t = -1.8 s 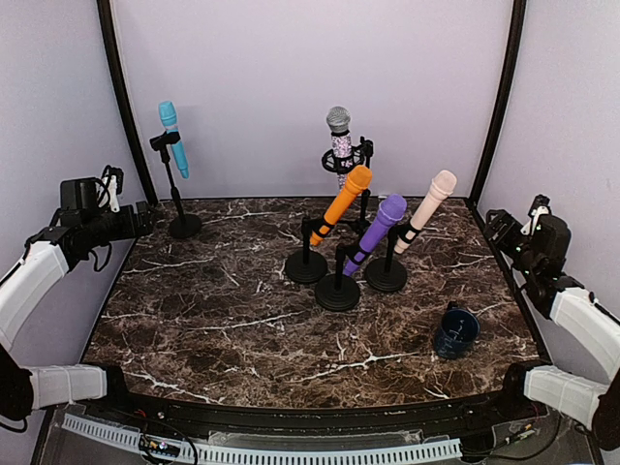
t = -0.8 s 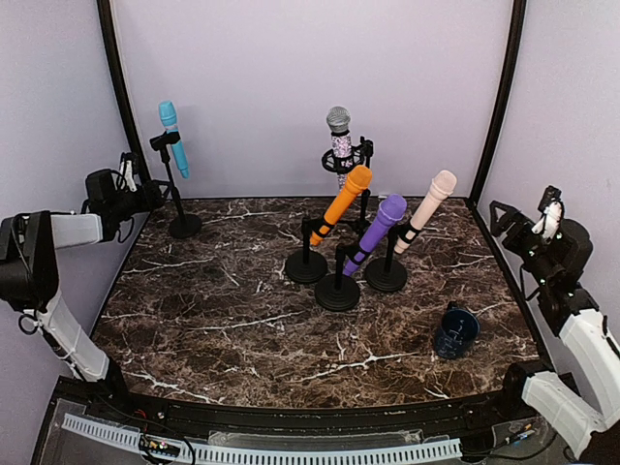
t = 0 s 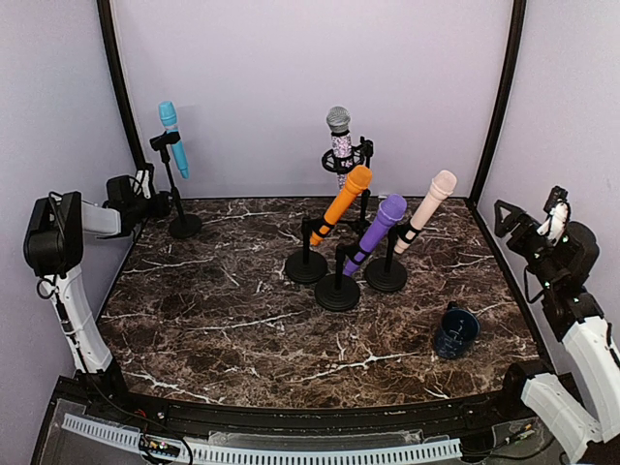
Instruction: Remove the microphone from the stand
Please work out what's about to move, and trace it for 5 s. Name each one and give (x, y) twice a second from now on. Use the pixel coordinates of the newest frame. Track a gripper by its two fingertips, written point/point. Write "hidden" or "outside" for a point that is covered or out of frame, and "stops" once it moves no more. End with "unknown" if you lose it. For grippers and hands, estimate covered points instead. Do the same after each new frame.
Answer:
light blue microphone: (173, 138) (173, 137) (180, 141) (193, 148) (205, 156) (237, 176) (274, 202) (296, 226) (301, 233) (301, 241) (289, 246)
tall black microphone stand: (177, 192) (177, 191) (182, 196) (193, 206) (203, 215) (228, 238) (257, 269) (276, 297) (283, 306) (284, 309) (278, 309)
robot's left gripper: (157, 197)/(175, 197) (162, 193)/(179, 193) (169, 191)/(176, 191) (173, 191)/(179, 192) (192, 209)/(200, 210) (227, 237)/(235, 239) (255, 266)/(263, 271) (276, 298)/(284, 305) (283, 306)/(290, 312) (274, 299)/(296, 316) (252, 284)/(282, 304)
robot's right gripper: (497, 203)/(522, 219) (496, 202)/(521, 218) (495, 203)/(519, 220) (494, 204)/(518, 220) (493, 205)/(518, 221) (485, 208)/(510, 223) (480, 200)/(503, 215) (475, 198)/(497, 213) (468, 201)/(489, 214) (468, 188)/(490, 201) (465, 155)/(489, 166)

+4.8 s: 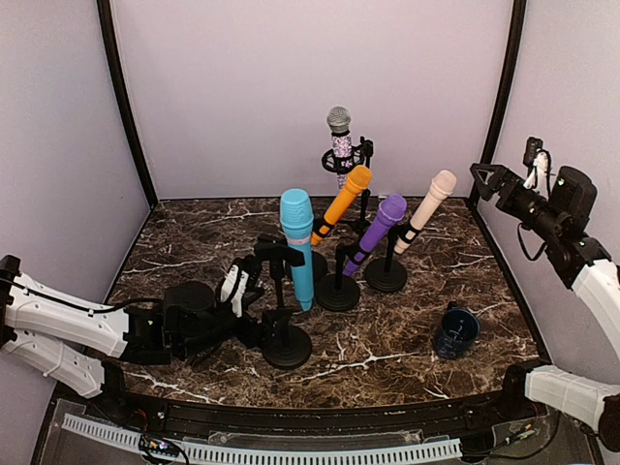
light blue microphone: (298, 246) (274, 246) (283, 256) (281, 254) (279, 252) (282, 253) (280, 252) (279, 251) (279, 251) (279, 258) (281, 276)
tall black microphone stand: (284, 310) (269, 308) (274, 310) (274, 308) (274, 307) (274, 307) (274, 307) (274, 307) (274, 307) (275, 310) (276, 317)
robot's left gripper: (263, 291)/(291, 311) (222, 269)/(250, 282) (214, 263)/(239, 277) (201, 199)/(231, 198) (226, 204)/(250, 206) (244, 207)/(265, 217) (247, 217)/(272, 231) (240, 218)/(266, 232) (237, 219)/(264, 232) (240, 226)/(265, 239) (245, 250)/(270, 265)
robot's right gripper: (472, 167)/(495, 180) (432, 132)/(456, 138) (396, 153)/(416, 148) (329, 197)/(343, 177) (282, 221)/(294, 192) (256, 227)/(272, 198) (260, 218)/(270, 203) (260, 218)/(270, 202) (260, 218)/(270, 202) (259, 221)/(269, 206) (261, 253)/(270, 236)

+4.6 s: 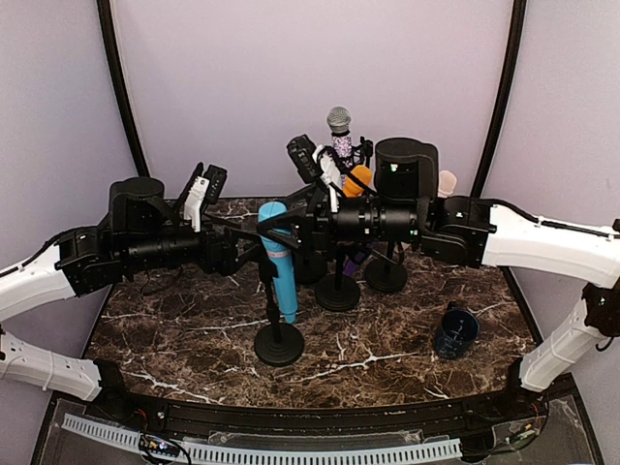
light blue microphone: (279, 260) (282, 280) (284, 294) (284, 294) (284, 296) (283, 301) (282, 306) stops
tall black microphone stand: (275, 311) (276, 319) (276, 325) (276, 325) (275, 326) (273, 333) (273, 337) stops
robot's left gripper: (241, 231)/(266, 245) (245, 255)/(270, 270) (247, 264)/(271, 280) (246, 265)/(271, 281) (222, 257)/(249, 279) (241, 260)/(246, 306) (257, 263)/(257, 312) (265, 279)/(262, 314) (264, 286)/(262, 308) (262, 290)/(260, 309) (263, 294)/(257, 326)
robot's right gripper: (258, 229)/(268, 212) (262, 259)/(271, 242) (262, 269)/(270, 253) (264, 267)/(273, 252) (264, 270)/(272, 254) (264, 278)/(270, 260) (263, 284)/(268, 266) stops

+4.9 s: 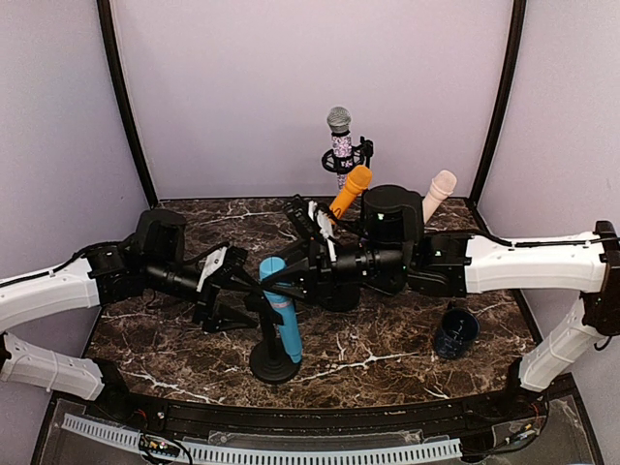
light blue microphone: (281, 307) (281, 310) (282, 312) (284, 308) (297, 287) (307, 286) (313, 291) (318, 296) (321, 298) (322, 294) (321, 291)
tall black microphone stand: (272, 340) (272, 343) (271, 345) (271, 346) (267, 336) (255, 296) (255, 254) (257, 215) (264, 201) stops
robot's left gripper: (262, 290)/(257, 324) (262, 298)/(256, 326) (260, 306)/(256, 322) (259, 306)/(256, 322) (253, 294)/(253, 309) (231, 251)/(239, 262) (221, 215)/(232, 221) (243, 182)/(253, 185) (251, 167)/(266, 173) (235, 155)/(262, 167) (217, 152)/(244, 162)
robot's right gripper: (263, 285)/(266, 267) (264, 290)/(263, 272) (266, 292)/(264, 275) (268, 288)/(266, 271) (288, 257)/(287, 240) (298, 256)/(299, 240) (305, 260)/(308, 246) (313, 265)/(316, 252) (314, 264)/(319, 252) (316, 258)/(323, 248) (312, 251)/(321, 243)

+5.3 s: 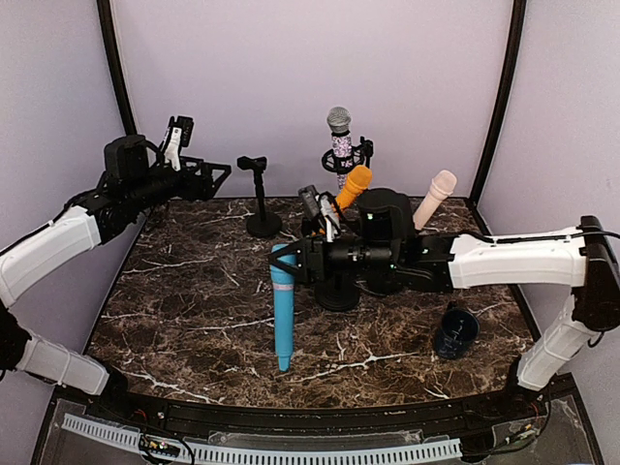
light blue microphone: (283, 302) (251, 319) (232, 336) (206, 345) (169, 352) (151, 358) stops
orange microphone: (341, 203) (341, 203) (341, 203) (341, 203) (341, 203) (341, 203) (341, 203) (341, 203) (341, 203) (340, 202) (325, 205)
short black microphone stand: (307, 255) (307, 255) (307, 255) (307, 255) (307, 255) (307, 255) (307, 255) (307, 255) (307, 255) (306, 256) (295, 262)
robot's left gripper: (203, 163)/(229, 169) (197, 195)/(221, 206) (191, 194)/(216, 207) (193, 199)/(219, 215) (198, 203)/(222, 221) (268, 230)/(282, 252) (301, 216)/(311, 229) (305, 208)/(313, 223) (309, 220)/(313, 230) (309, 223)/(310, 229) (293, 230)/(296, 236)
robot's right gripper: (271, 259)/(281, 255) (228, 270)/(241, 273) (228, 288)/(243, 295) (227, 289)/(252, 299) (246, 224)/(278, 227) (366, 152)/(399, 158) (418, 176)/(444, 183) (413, 184)/(434, 190) (412, 182)/(429, 187) (412, 185)/(429, 190) (413, 190)/(430, 195)

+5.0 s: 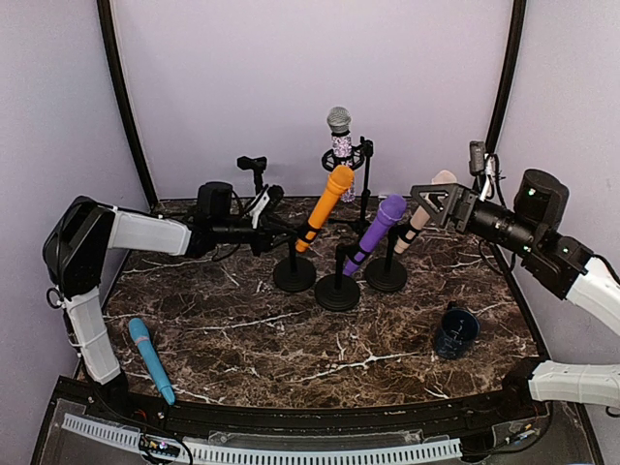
orange microphone: (325, 205) (318, 225) (320, 248) (325, 261) stops
short black microphone stand: (294, 263) (288, 285) (287, 310) (289, 324) stops
robot's left gripper: (293, 230)/(296, 236) (282, 248)/(286, 254) (283, 277)/(286, 284) (286, 288)/(289, 296) (286, 288)/(289, 296) (286, 288)/(289, 296) (286, 281)/(294, 297) (283, 274)/(290, 296) (285, 288)/(289, 308) (288, 288)/(289, 296) (288, 287)/(289, 295)
robot's right gripper: (413, 190)/(430, 195) (408, 183)/(424, 188) (376, 154)/(397, 161) (318, 211)/(355, 214) (305, 223)/(342, 227) (310, 228)/(337, 231) (317, 234)/(334, 235) (316, 234)/(333, 234) (315, 234)/(332, 233) (312, 234)/(329, 232) (310, 235)/(327, 231)

